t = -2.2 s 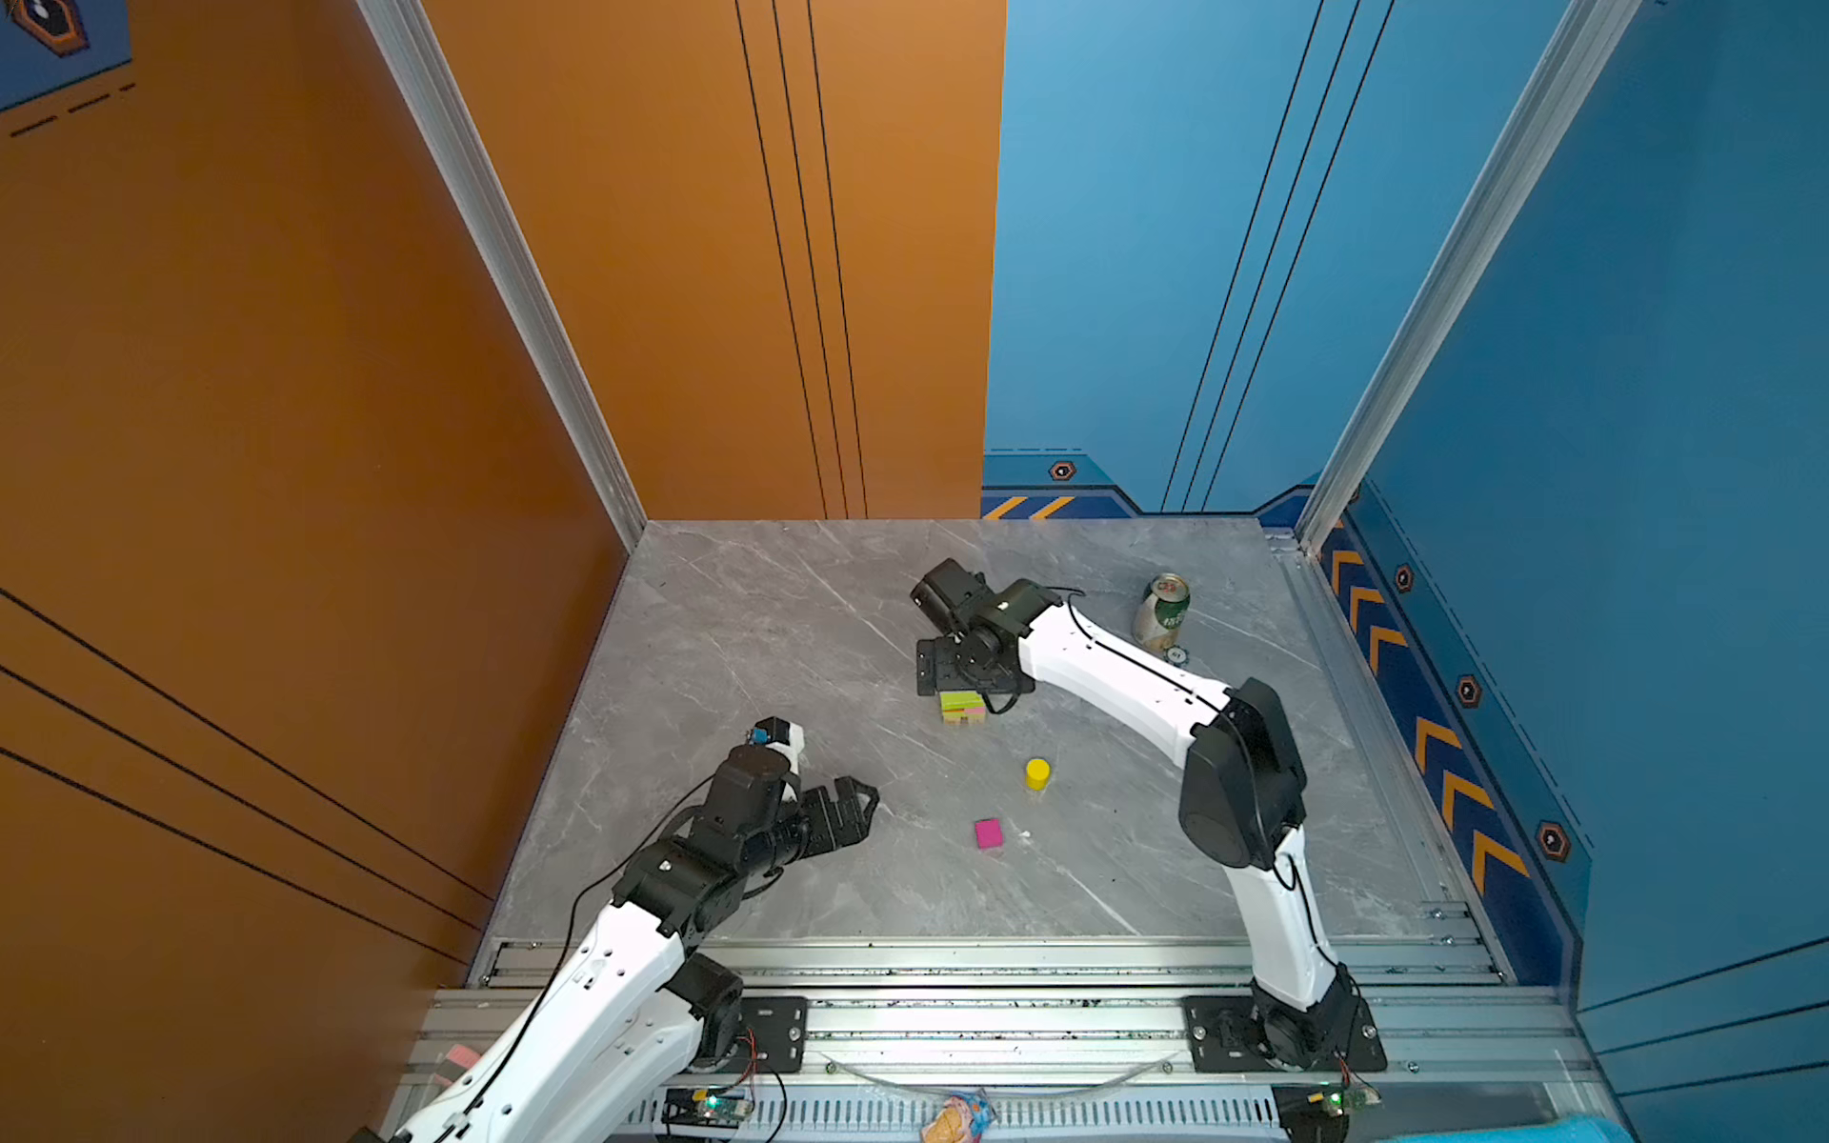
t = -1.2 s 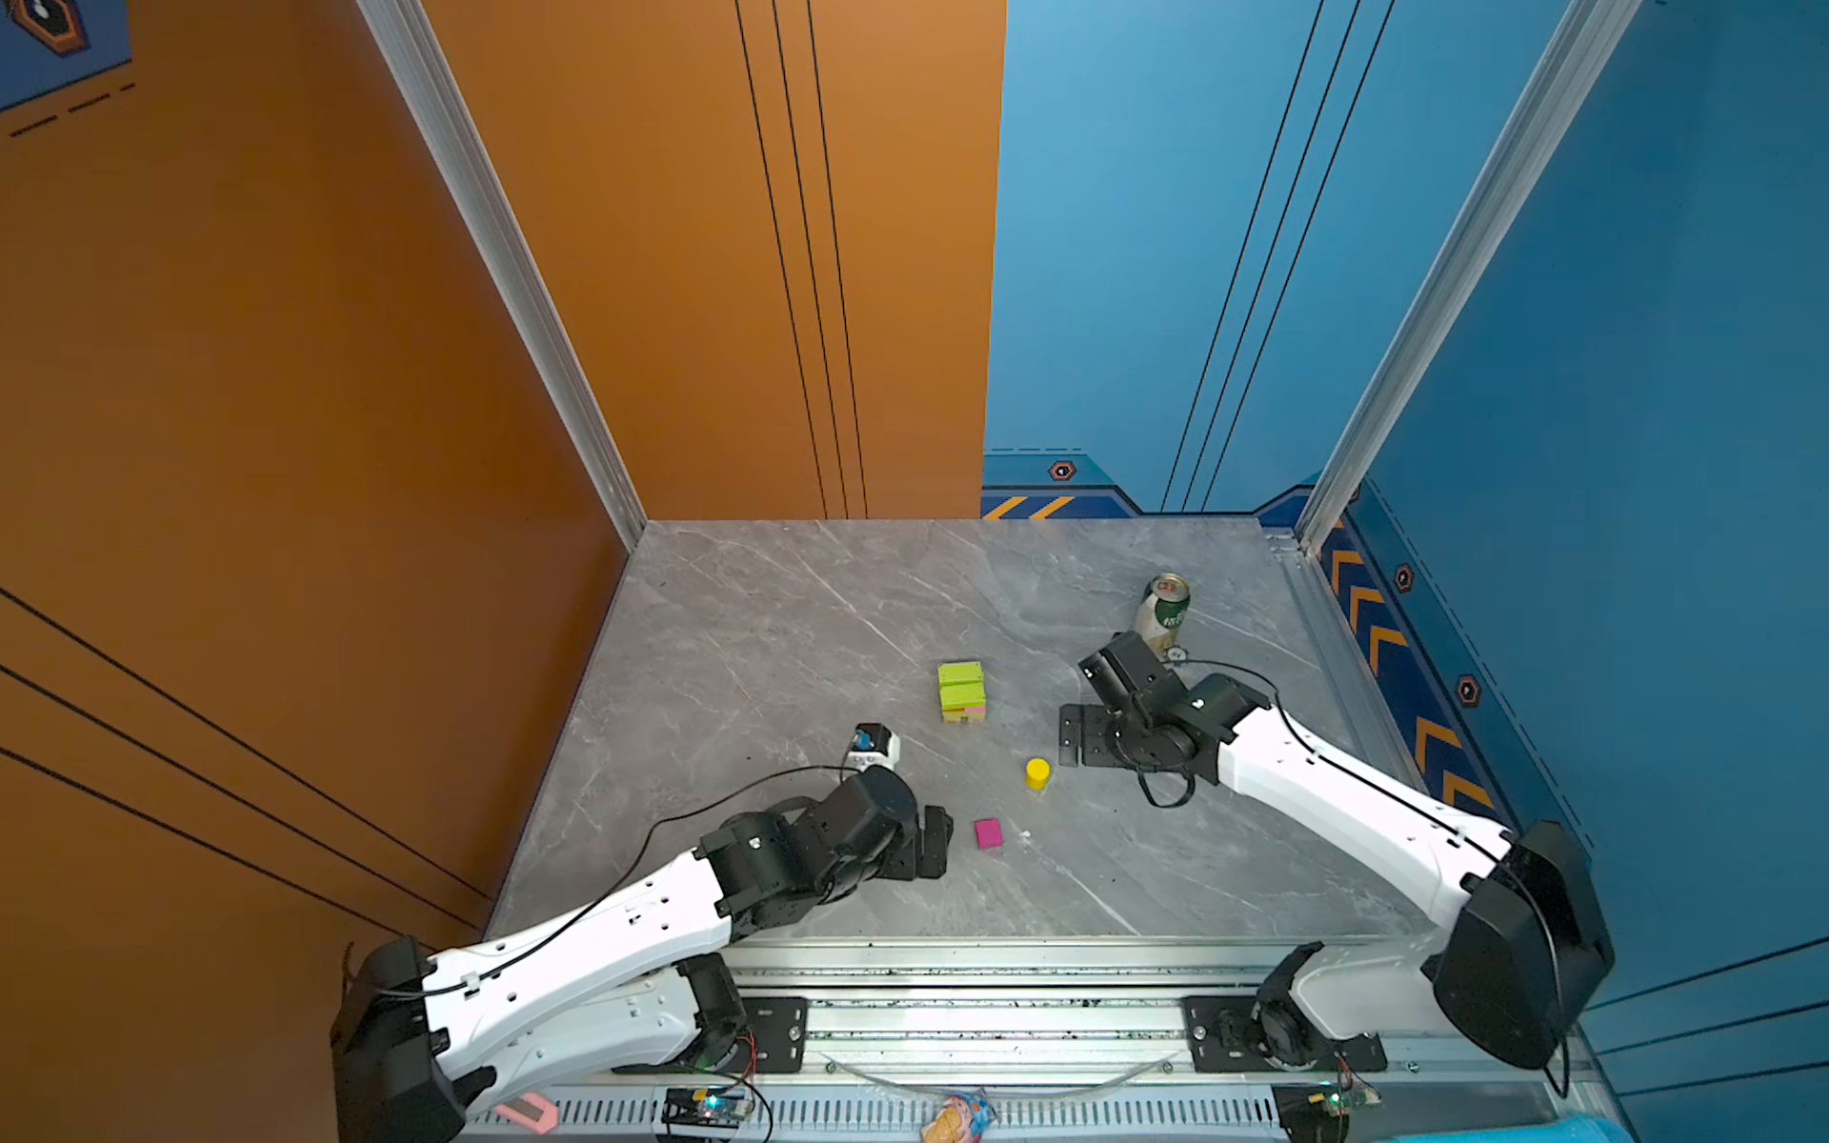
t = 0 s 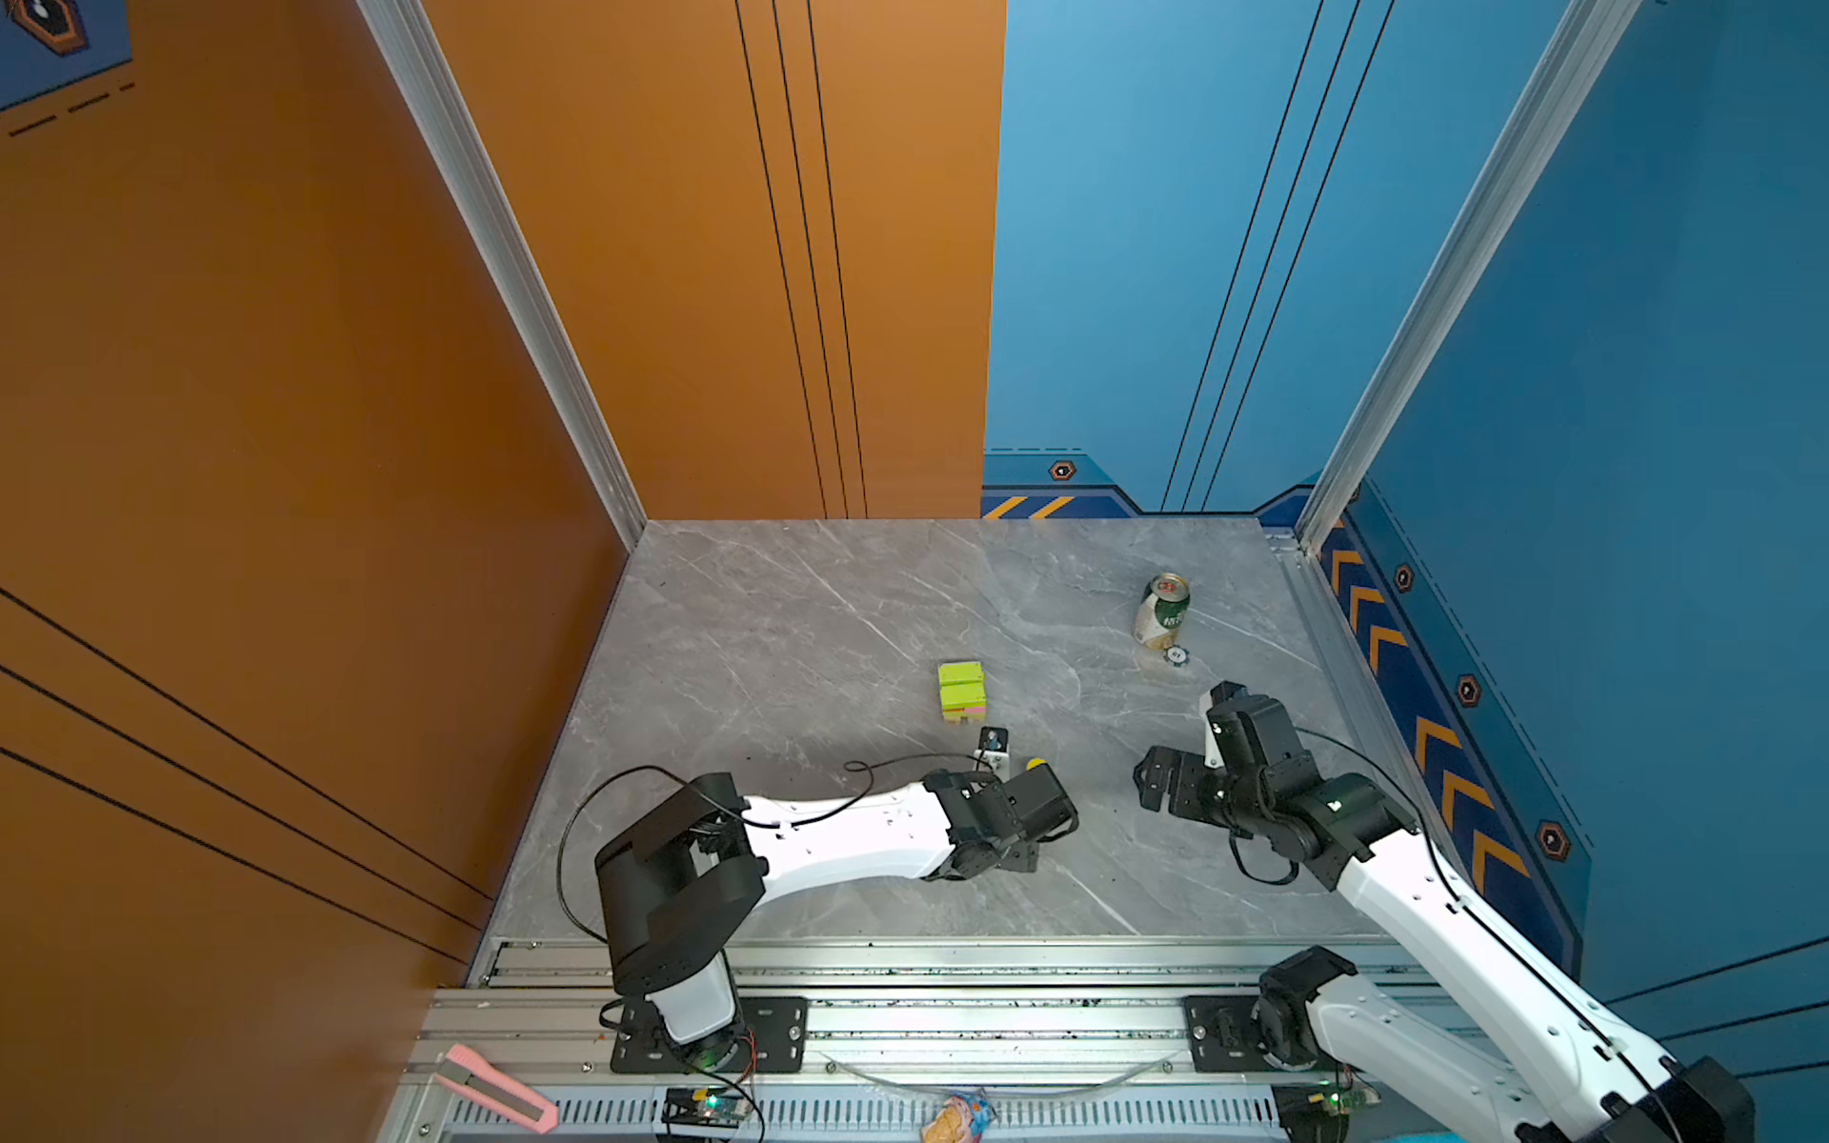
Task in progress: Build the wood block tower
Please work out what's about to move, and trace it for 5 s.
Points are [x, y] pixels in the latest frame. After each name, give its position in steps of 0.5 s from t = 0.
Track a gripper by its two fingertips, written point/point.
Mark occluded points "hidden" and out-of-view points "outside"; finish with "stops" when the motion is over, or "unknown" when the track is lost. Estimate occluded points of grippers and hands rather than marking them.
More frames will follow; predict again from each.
robot's left gripper: [961, 824]/[1021, 833] [957, 824]/[1015, 832] [957, 823]/[1014, 830] [959, 827]/[1006, 832] [962, 827]/[998, 831] [964, 829]/[987, 831] [960, 827]/[983, 828] [948, 799]/[972, 800] [925, 744]/[949, 743] [938, 703]/[962, 702] [950, 685]/[972, 684]
robot's right gripper: [1136, 774]/[1208, 791] [1133, 775]/[1204, 792] [1137, 773]/[1207, 791] [1136, 774]/[1207, 791] [1134, 775]/[1205, 792] [1134, 774]/[1205, 792] [1132, 776]/[1202, 793] [1131, 778]/[1201, 795] [1128, 776]/[1198, 793] [1115, 755]/[1185, 769] [1110, 740]/[1180, 754]

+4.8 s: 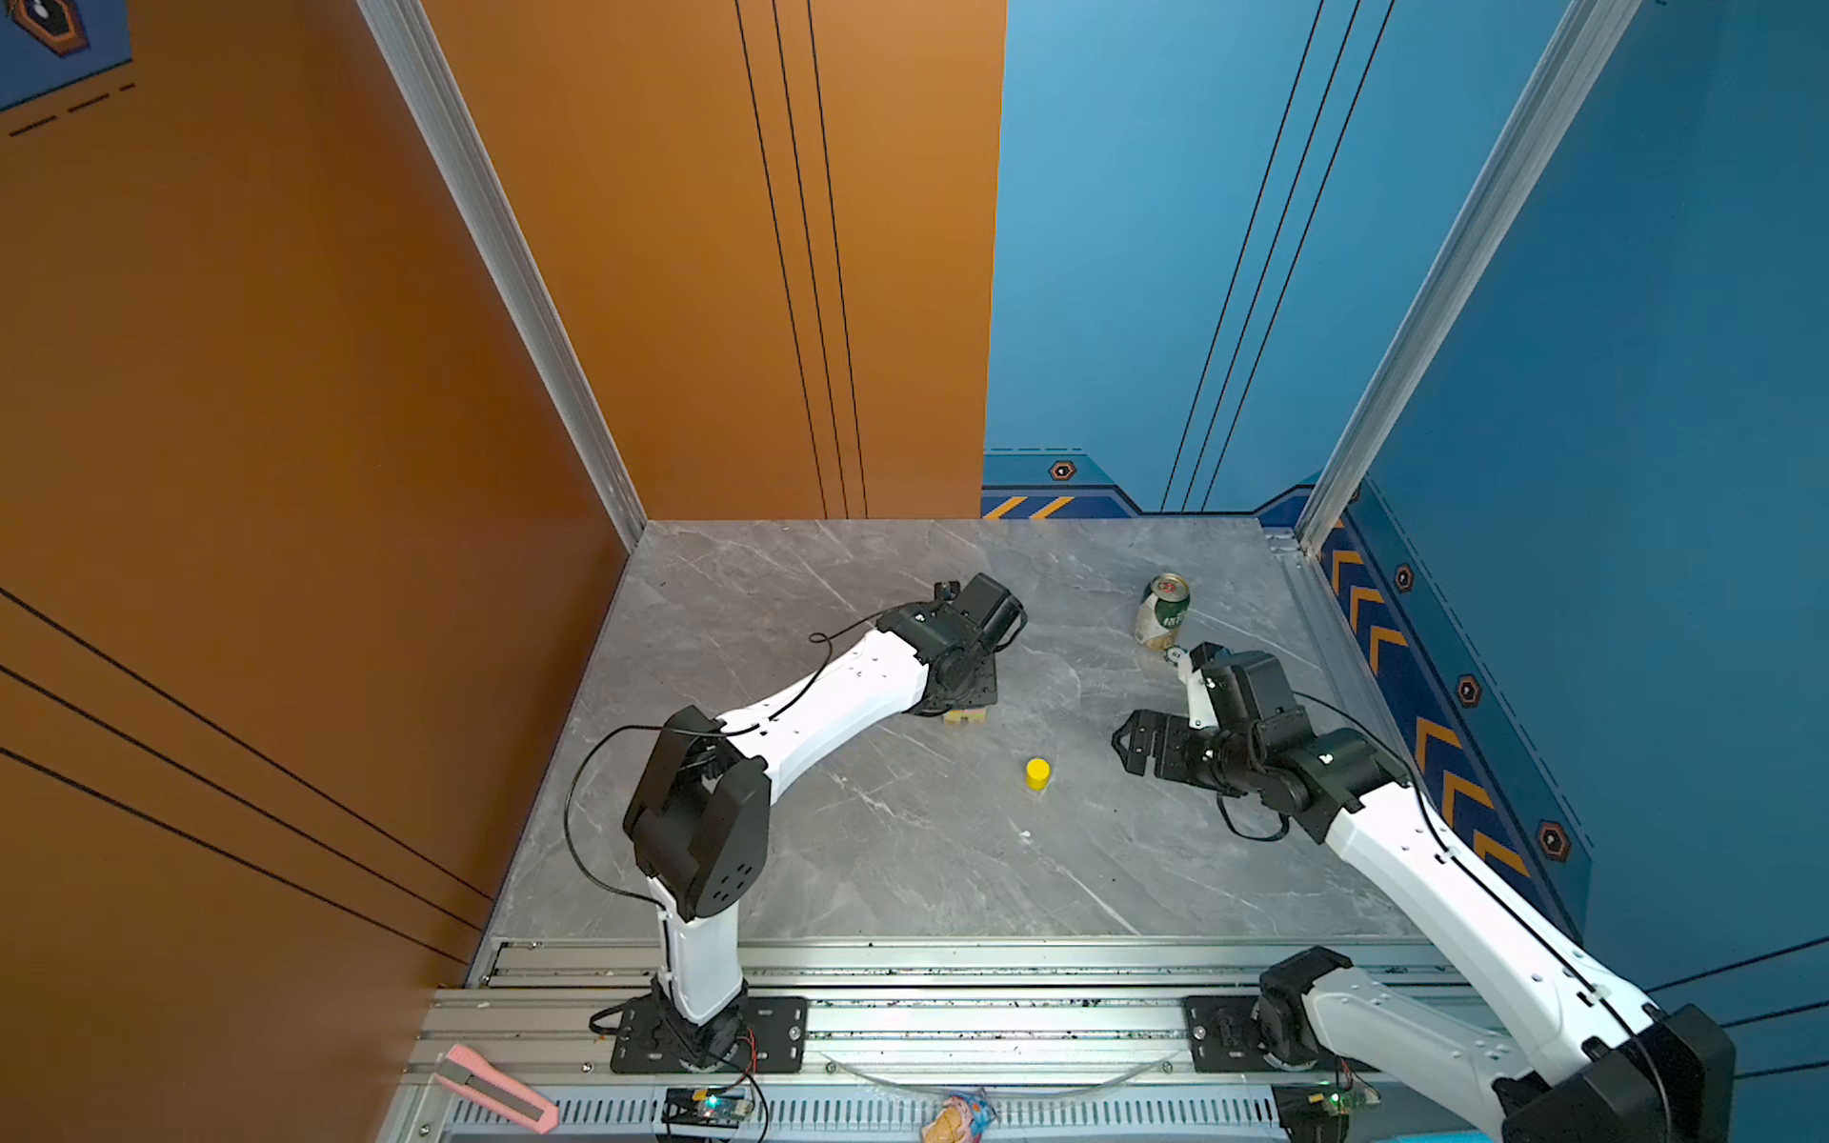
robot's left gripper: [947, 688]/[970, 686] [952, 681]/[974, 680] [953, 684]/[975, 683] [953, 676]/[975, 674] [954, 677]/[975, 676] [952, 675]/[973, 674] [951, 674]/[974, 672] [947, 677]/[979, 675] [941, 670]/[983, 668] [902, 609]/[970, 606] [802, 684]/[884, 681]

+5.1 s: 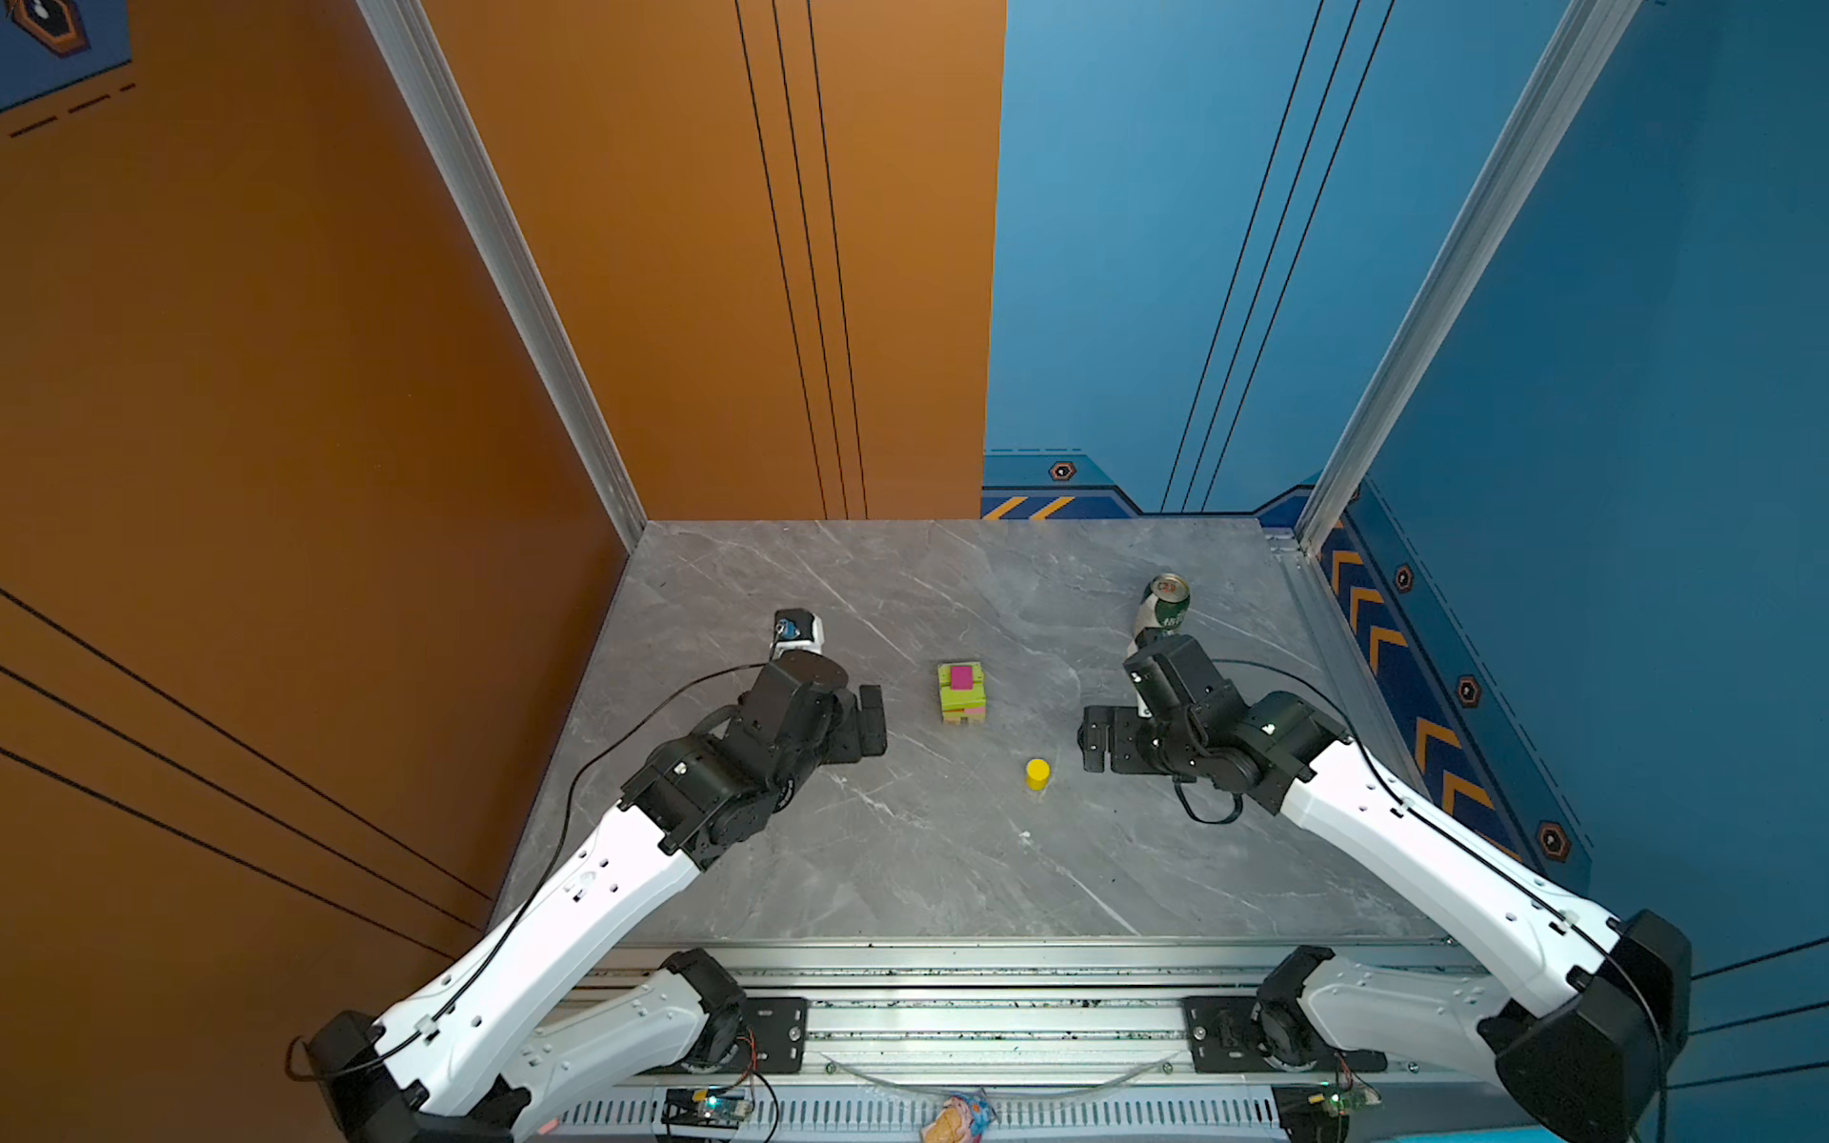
robot's left gripper: [798, 700]/[879, 697] [793, 770]/[870, 768] [779, 796]/[856, 791] [781, 785]/[859, 785] stops
robot's right gripper: [1080, 737]/[1157, 740] [1055, 762]/[1133, 755] [1047, 776]/[1125, 767] [1024, 773]/[1096, 762] [1006, 778]/[1063, 769] [1015, 771]/[1059, 766] stops

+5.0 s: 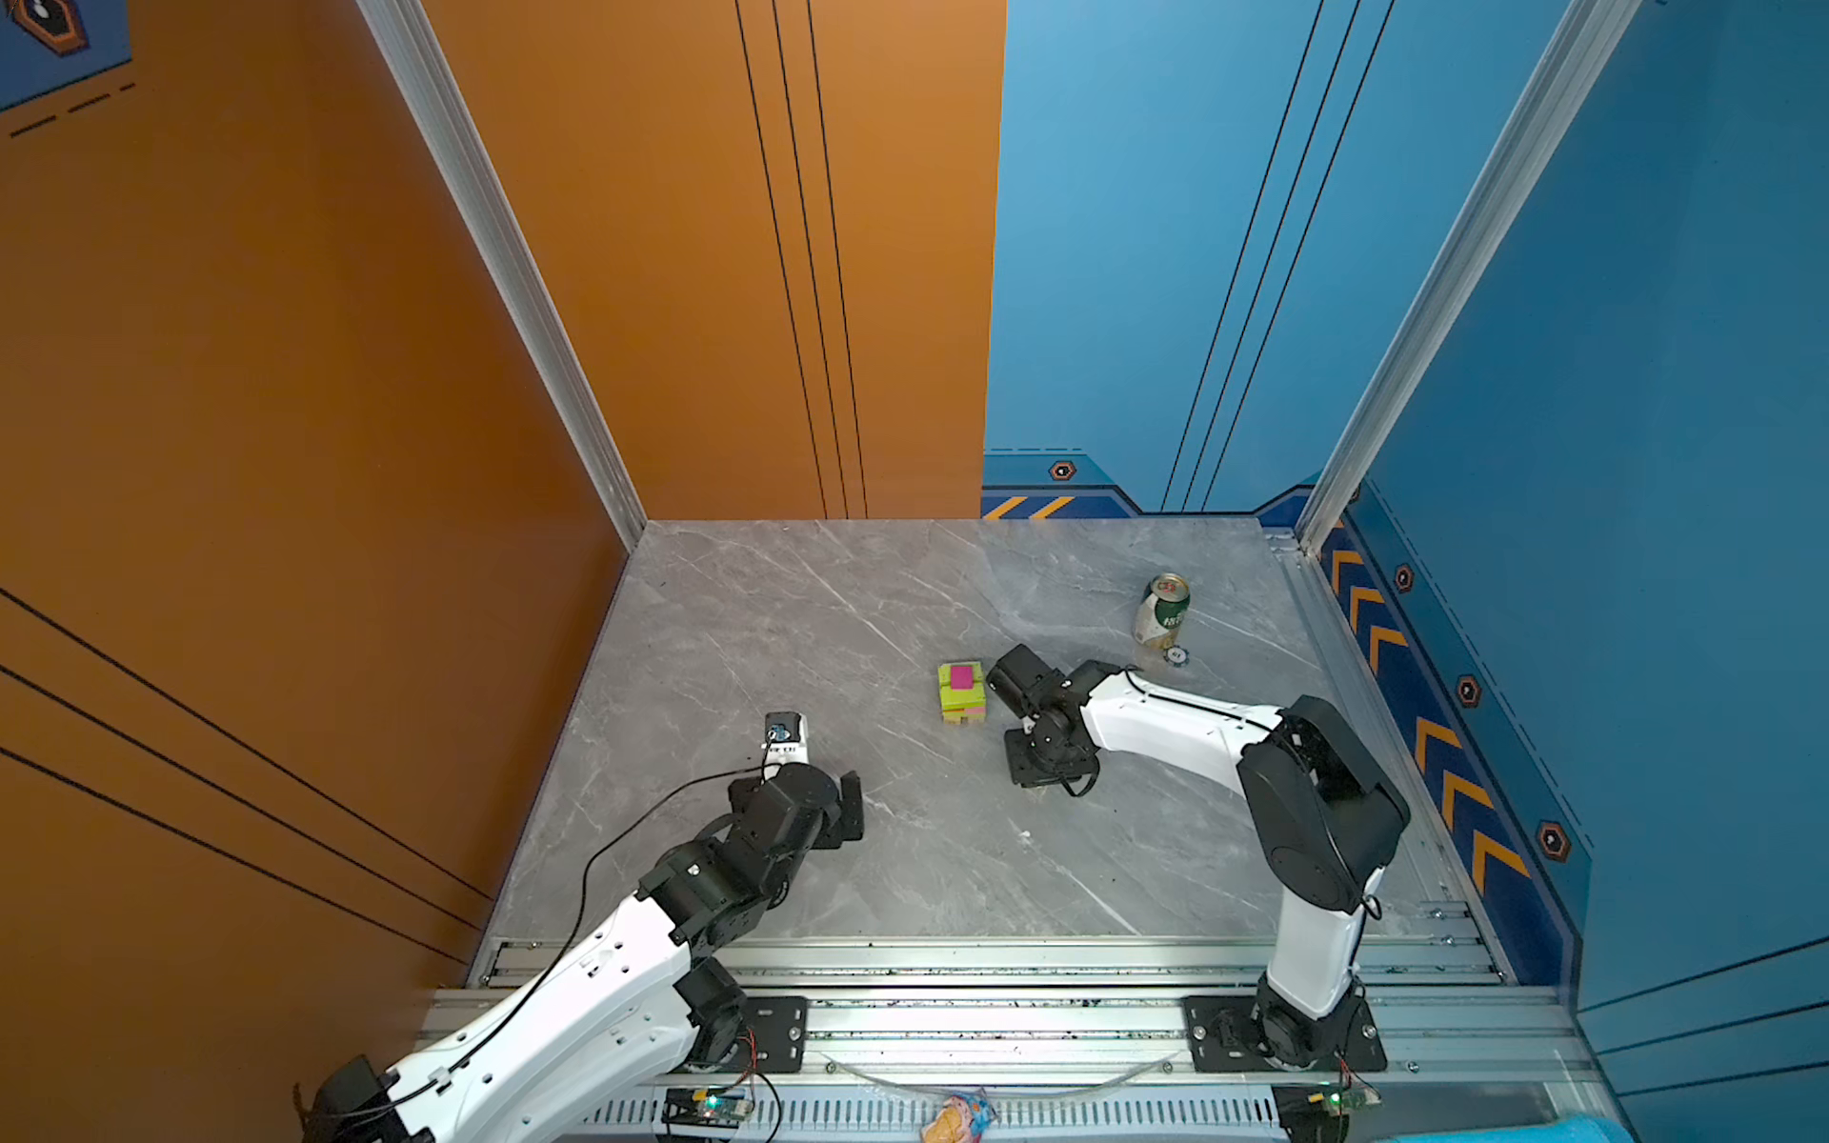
robot's right gripper: [1026, 775]/[1047, 773] [1022, 746]/[1044, 743] [1005, 693]/[1027, 689] [976, 674]/[998, 668] [961, 669]/[982, 662] [956, 668]/[977, 661] stops

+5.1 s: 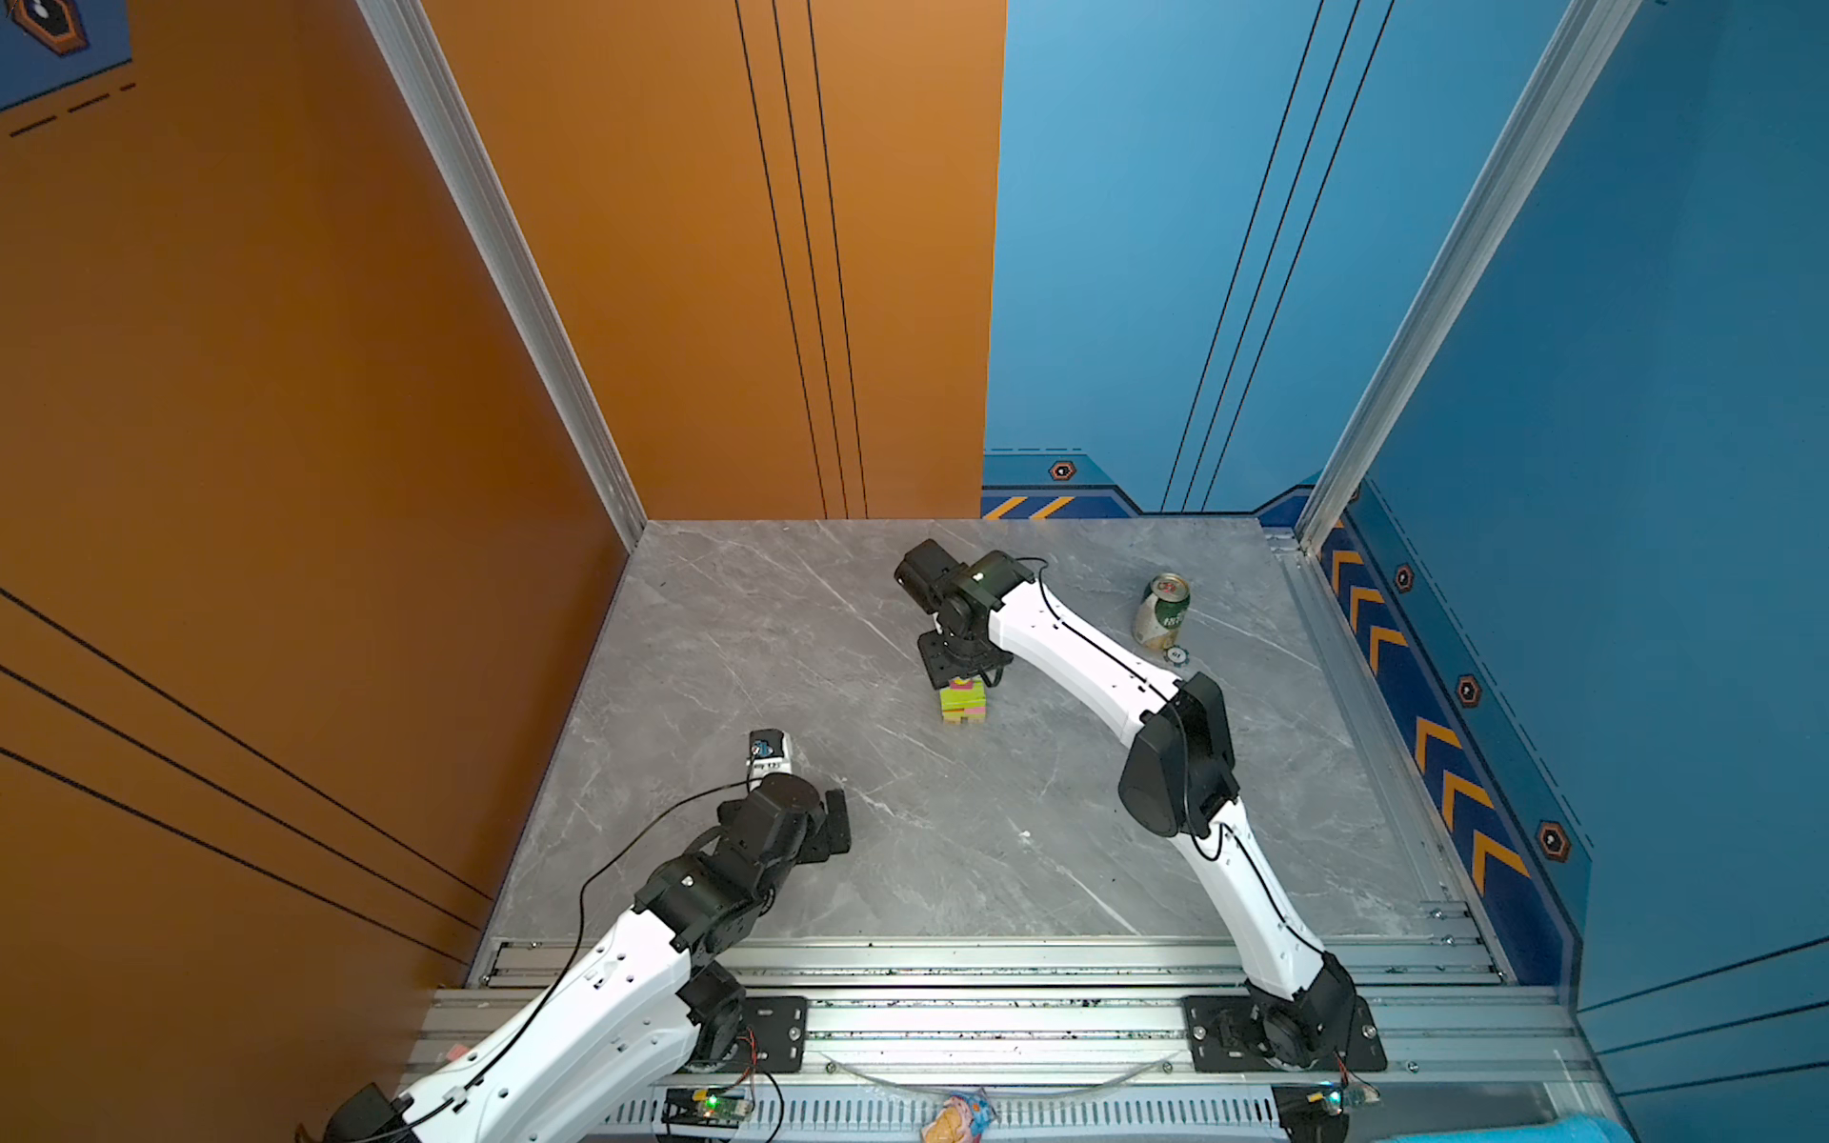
robot's left gripper: [766, 802]/[840, 795] [761, 802]/[835, 793] [766, 786]/[842, 784] [750, 724]/[836, 728] [694, 718]/[772, 707] [670, 723]/[743, 703] [675, 707]/[746, 687] [699, 694]/[769, 684] stops
robot's right gripper: [941, 674]/[983, 660] [932, 655]/[999, 632] [1089, 645]/[1172, 632] [1181, 741]/[1268, 744] [1188, 730]/[1269, 740] [1190, 680]/[1268, 694] stops

